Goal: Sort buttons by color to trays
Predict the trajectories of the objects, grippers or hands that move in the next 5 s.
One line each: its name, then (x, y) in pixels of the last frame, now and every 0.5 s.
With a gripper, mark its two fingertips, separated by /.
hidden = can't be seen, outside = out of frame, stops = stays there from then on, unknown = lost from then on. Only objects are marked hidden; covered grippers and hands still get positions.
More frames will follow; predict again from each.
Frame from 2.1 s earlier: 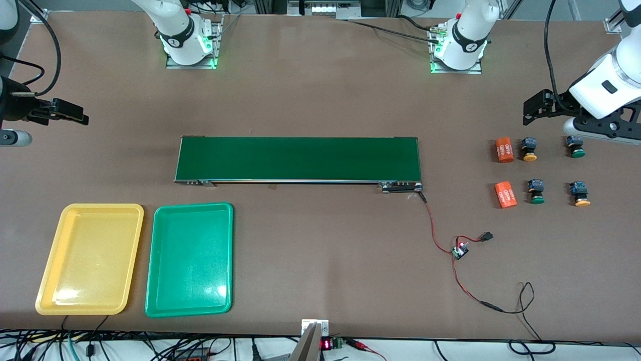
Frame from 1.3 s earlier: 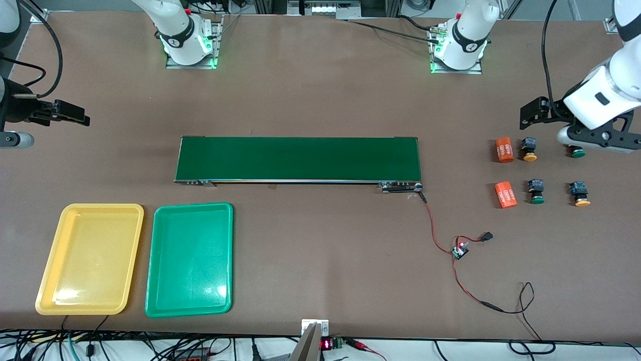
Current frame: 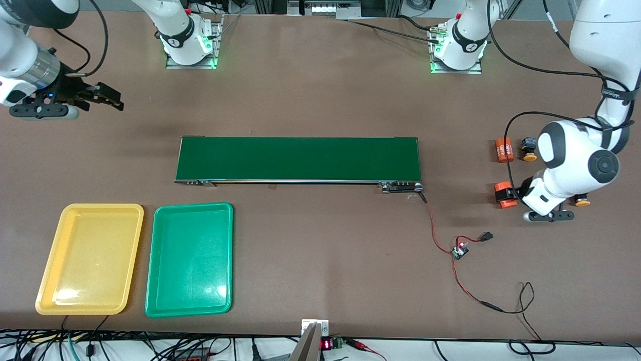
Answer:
orange cylinder: (506, 195) (505, 194) (491, 179) (479, 164) hidden (400, 161) (393, 155) (389, 148) (383, 152) (376, 155) (371, 157)
robot's left gripper: (497, 199)/(523, 198) (494, 197)/(513, 196) (498, 192)/(511, 191) (463, 161)/(478, 166) (420, 156)/(427, 170) (403, 152)/(403, 166) (402, 147)/(402, 168) (454, 141)/(461, 172) (501, 155)/(528, 174) (529, 193)/(562, 201) (522, 192)/(551, 197)
robot's right gripper: (90, 108)/(121, 108) (122, 110)/(154, 111) (136, 118)/(168, 119) (149, 127)/(180, 129) (150, 130)/(180, 132) stops

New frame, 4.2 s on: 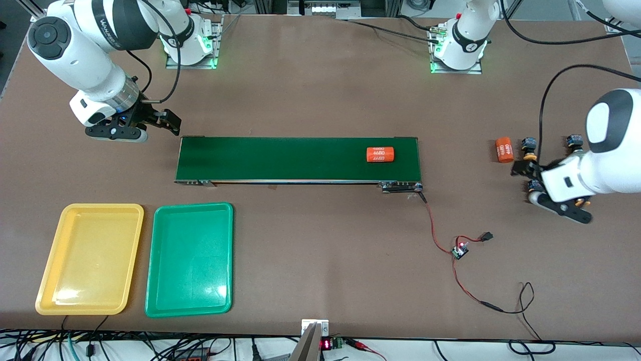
orange cylinder: (380, 154) (374, 156) (368, 157) (362, 158) (356, 158) (350, 158) (343, 158) (337, 158) (331, 158) (326, 158) (319, 158)
green push button: (536, 191) (536, 191) (536, 191) (536, 191) (535, 190) (523, 186) (470, 173) (403, 158) (384, 157) (377, 157) (376, 160)
robot's left gripper: (514, 174)/(544, 187) (528, 196)/(560, 202) (523, 193)/(552, 196) (526, 192)/(550, 193) (528, 191)/(540, 192) (520, 185)/(532, 187) (460, 170)/(473, 174) (397, 163)/(410, 166) (382, 161)/(394, 164) (373, 157)/(396, 161) (414, 159)/(444, 159)

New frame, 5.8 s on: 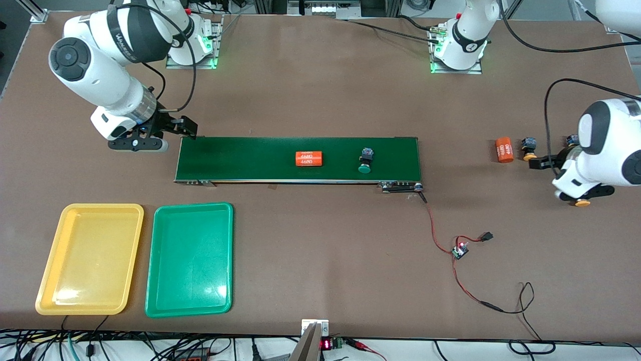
orange cylinder: (309, 158) (302, 158) (296, 157) (289, 155) (283, 154) (276, 154) (269, 154) (263, 154) (257, 154) (251, 154) (244, 154)
green push button: (366, 160) (359, 160) (353, 160) (346, 160) (339, 160) (332, 160) (326, 160) (320, 160) (314, 160) (308, 160) (301, 160)
green push button: (575, 146) (575, 146) (575, 146) (575, 146) (575, 151) (563, 171) (505, 179) (462, 176) hidden hidden (358, 155)
robot's left gripper: (534, 161)/(565, 156) (570, 151)/(599, 153) (574, 145)/(600, 150) (565, 144)/(588, 148) (566, 146)/(576, 148) (562, 166)/(573, 172) (505, 181)/(515, 188) (418, 166)/(429, 171) (370, 155)/(381, 158) (359, 149)/(373, 154) (404, 163)/(433, 165)
robot's right gripper: (163, 137)/(193, 137) (167, 139)/(197, 140) (166, 139)/(197, 140) (166, 139)/(197, 140) (181, 139)/(211, 140) (199, 136)/(228, 138) (199, 136)/(228, 139) (197, 137)/(226, 140) (197, 138)/(227, 141) (200, 145)/(229, 148) (190, 154)/(220, 157)

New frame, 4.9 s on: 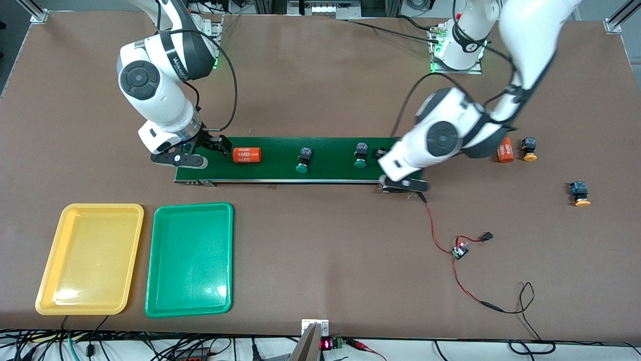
orange cylinder: (246, 154) (239, 154) (233, 155) (227, 155) (220, 155) (212, 154) (206, 154) (199, 154) (193, 154) (188, 154) (181, 155)
green push button: (303, 160) (296, 160) (290, 160) (284, 160) (277, 160) (270, 160) (263, 160) (256, 159) (248, 161) (217, 176) (190, 193)
green push button: (361, 155) (353, 154) (347, 154) (341, 154) (334, 154) (328, 154) (321, 154) (314, 154) (308, 154) (301, 154) (294, 154)
orange cylinder: (505, 149) (505, 149) (505, 149) (505, 149) (507, 148) (506, 149) (458, 153) (407, 153) (382, 157) (375, 158) (369, 158)
robot's left gripper: (379, 158)/(406, 162) (473, 172)/(501, 171) (512, 153)/(538, 154) (497, 151)/(522, 153) (491, 151)/(508, 152) (503, 151)/(517, 153) (447, 153)/(460, 161) (391, 146)/(400, 158) (379, 151)/(382, 165) (379, 149)/(382, 171) (419, 151)/(429, 178)
robot's right gripper: (194, 152)/(223, 155) (188, 153)/(218, 158) (211, 144)/(240, 150) (234, 148)/(262, 150) (238, 151)/(266, 152) (242, 155)/(269, 157) (243, 160)/(269, 164) (247, 161)/(267, 164) (248, 164)/(260, 166) (219, 173)/(231, 174) (179, 195)/(193, 195)

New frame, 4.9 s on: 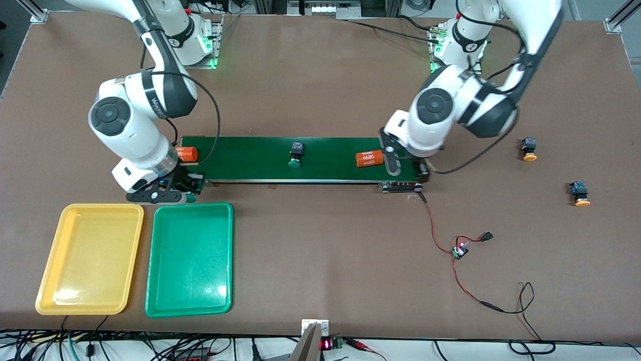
orange cylinder: (183, 154) (166, 158) hidden hidden hidden (148, 160) stops
green push button: (191, 190) (185, 214) (183, 224) (189, 226) (196, 229) stops
green push button: (295, 154) (289, 154) (283, 154) (276, 154) (270, 154) (263, 154) (257, 154) (250, 154) (244, 154) (240, 155) (226, 164)
orange cylinder: (370, 158) (363, 158) (356, 158) (350, 158) (343, 158) (336, 158) (330, 158) (324, 158) (318, 158) (311, 158) (304, 158)
yellow push button: (529, 149) (529, 149) (529, 149) (529, 149) (529, 149) (527, 148) (518, 155) (478, 158) (412, 151) (379, 150) (371, 154)
robot's left gripper: (410, 149)/(417, 176) (491, 167)/(513, 191) (536, 156)/(565, 169) (530, 151)/(557, 157) (521, 145)/(547, 149) (518, 145)/(536, 148) (518, 149)/(529, 151) (478, 156)/(489, 159) (404, 150)/(415, 153) (370, 150)/(381, 153) (376, 148)/(402, 153)
robot's right gripper: (184, 192)/(197, 192) (173, 219)/(186, 219) (174, 229)/(187, 229) (174, 229)/(190, 228) (170, 228)/(195, 227) (167, 203)/(197, 202) (193, 164)/(221, 166) (216, 154)/(242, 159) (226, 151)/(252, 155) (232, 153)/(249, 155) (230, 157)/(241, 158)

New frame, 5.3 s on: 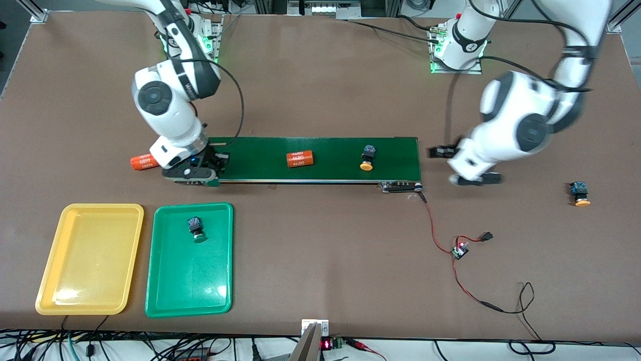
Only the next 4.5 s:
green push button: (214, 172) (203, 202) (204, 223) (209, 231) (211, 233) stops
orange cylinder: (299, 158) (293, 158) (287, 158) (280, 158) (273, 158) (267, 158) (260, 158) (254, 158) (248, 158) (241, 158)
yellow push button: (368, 157) (361, 157) (355, 157) (348, 157) (341, 157) (335, 157) (329, 157) (322, 157) (316, 157) (309, 157)
yellow push button: (579, 194) (579, 194) (579, 194) (579, 194) (579, 194) (579, 194) (579, 194) (576, 193) (552, 186) (477, 182)
robot's left gripper: (430, 154)/(457, 153) (515, 166)/(546, 162) (550, 175)/(580, 175) (567, 189)/(596, 191) (562, 190)/(588, 192) (566, 193)/(593, 194) (567, 191)/(586, 192) (568, 192)/(579, 193) (544, 179)/(554, 183) (472, 177)/(482, 180)
robot's right gripper: (209, 171)/(221, 172) (190, 205)/(203, 205) (195, 230)/(207, 230) (199, 233)/(211, 233) (190, 233)/(218, 232) (184, 217)/(213, 217) (196, 168)/(225, 171) (216, 152)/(244, 156) (233, 148)/(260, 151) (238, 149)/(264, 152)

